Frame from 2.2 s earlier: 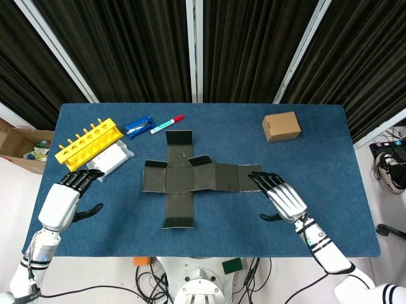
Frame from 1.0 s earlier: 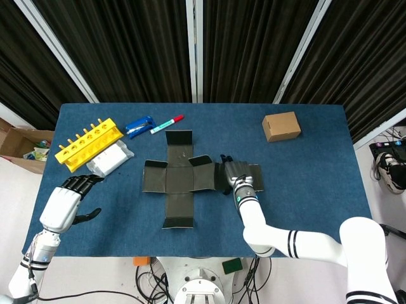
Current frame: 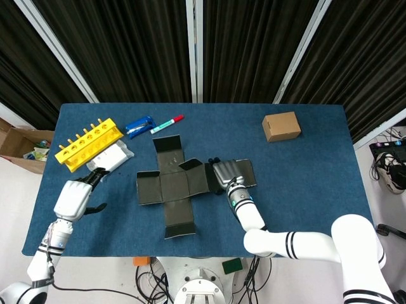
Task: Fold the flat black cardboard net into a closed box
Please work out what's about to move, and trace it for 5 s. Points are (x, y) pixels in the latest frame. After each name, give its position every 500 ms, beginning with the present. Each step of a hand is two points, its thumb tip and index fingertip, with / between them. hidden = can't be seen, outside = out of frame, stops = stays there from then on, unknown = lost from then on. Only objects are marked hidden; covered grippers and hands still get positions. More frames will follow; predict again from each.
black cardboard box net: (187, 183) (186, 189) (185, 191) (187, 191) (190, 193) (188, 193) (184, 193) (183, 194) (175, 183) (157, 161) (162, 158)
left robot hand: (106, 205)/(110, 172) (126, 201)/(126, 162) (135, 203)/(138, 165) (147, 209)/(150, 167) (163, 211)/(162, 170) (170, 215)/(171, 174) (172, 219)/(174, 180) (173, 218)/(171, 185) (166, 210)/(160, 179) (142, 189)/(132, 163) (145, 184)/(138, 164)
right robot hand: (216, 193)/(209, 160) (215, 198)/(207, 164) (215, 198)/(205, 165) (212, 196)/(200, 165) (203, 193)/(189, 168) (194, 194)/(179, 173) (188, 196)/(172, 175) (185, 195)/(164, 174) (190, 194)/(168, 166) (240, 180)/(236, 137) (209, 181)/(202, 144)

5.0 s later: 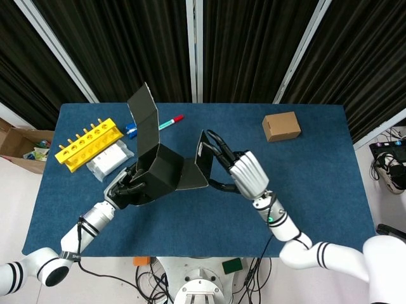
black cardboard box net: (162, 158) (156, 170) (161, 171) (167, 176) (171, 182) (173, 183) (174, 183) (175, 182) (174, 181) (174, 179) (173, 177)
left robot hand: (145, 184)/(138, 164) (152, 197)/(146, 170) (157, 204)/(151, 171) (161, 211)/(159, 176) (166, 215)/(165, 180) (168, 217)/(166, 181) (169, 218)/(168, 180) (170, 217)/(168, 180) (169, 215)/(167, 180) (167, 213)/(165, 179) (167, 211)/(164, 176)
right robot hand: (209, 181)/(202, 144) (185, 179)/(171, 142) (183, 196)/(154, 169) (182, 205)/(170, 191) (183, 210)/(174, 200) (183, 213)/(174, 203) (183, 215)/(175, 205) (182, 215)/(175, 206) (182, 214)/(176, 206) (187, 212)/(179, 201) (199, 208)/(179, 186)

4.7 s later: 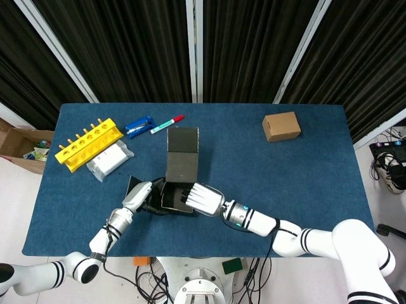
black cardboard box net: (174, 179) (173, 175) (166, 160) (167, 156) (163, 155) (181, 136) (192, 129) (190, 147) (186, 158) (185, 160) (182, 164)
left robot hand: (166, 213)/(165, 179) (167, 210)/(164, 175) (166, 198)/(155, 164) (169, 195)/(156, 162) (169, 194)/(154, 161) (149, 188)/(131, 147) (148, 202)/(141, 178) (158, 189)/(156, 172) (166, 190)/(168, 168) (170, 192)/(174, 174) (171, 201)/(177, 182)
right robot hand: (190, 211)/(181, 198) (206, 206)/(178, 179) (211, 199)/(207, 156) (191, 194)/(192, 151) (183, 192)/(188, 152) (193, 174)/(207, 138) (200, 169)/(218, 134) (199, 187)/(213, 151) (195, 198)/(205, 161) (195, 198)/(202, 163) (195, 199)/(198, 166)

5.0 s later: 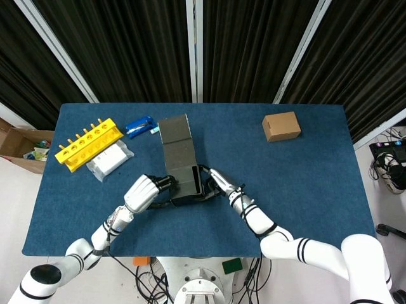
black cardboard box net: (182, 164) (184, 167) (185, 167) (184, 168) (182, 168) (188, 156) (196, 153) (199, 154) stops
left robot hand: (171, 201)/(177, 182) (174, 206)/(181, 187) (176, 205)/(183, 187) (177, 205)/(184, 189) (173, 204)/(180, 187) (162, 200)/(175, 174) (161, 201)/(162, 163) (169, 195)/(165, 156) (178, 190)/(175, 153) (183, 190)/(183, 154) (188, 188)/(185, 157)
right robot hand: (195, 199)/(198, 166) (199, 203)/(200, 169) (200, 205)/(202, 170) (200, 205)/(202, 171) (198, 205)/(199, 170) (199, 194)/(205, 160) (200, 192)/(210, 156) (214, 193)/(216, 153) (228, 188)/(232, 144) (233, 187)/(237, 144) (237, 184)/(242, 153)

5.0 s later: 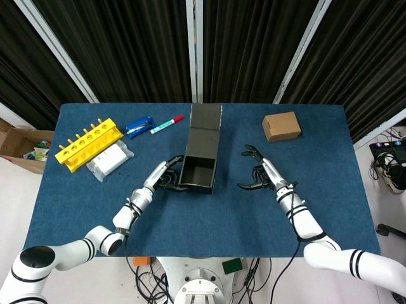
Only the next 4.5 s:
black cardboard box net: (200, 153) (207, 164) (193, 186) (185, 185) (181, 184) (182, 184) (188, 176) (188, 170) (192, 174) (192, 174)
left robot hand: (188, 188)/(185, 157) (190, 205)/(188, 168) (177, 196)/(180, 162) (168, 201)/(170, 162) (160, 205)/(158, 164) (158, 205)/(153, 164) (161, 204)/(156, 162) (159, 201)/(154, 158) (127, 191)/(124, 149) (56, 205)/(50, 165)
right robot hand: (237, 184)/(242, 153) (221, 165)/(222, 139) (178, 184)/(177, 147) (180, 187)/(178, 151) (183, 191)/(180, 155) (189, 191)/(179, 161) (196, 188)/(186, 161) (197, 183)/(188, 161) (214, 174)/(206, 149) (301, 179)/(303, 143)

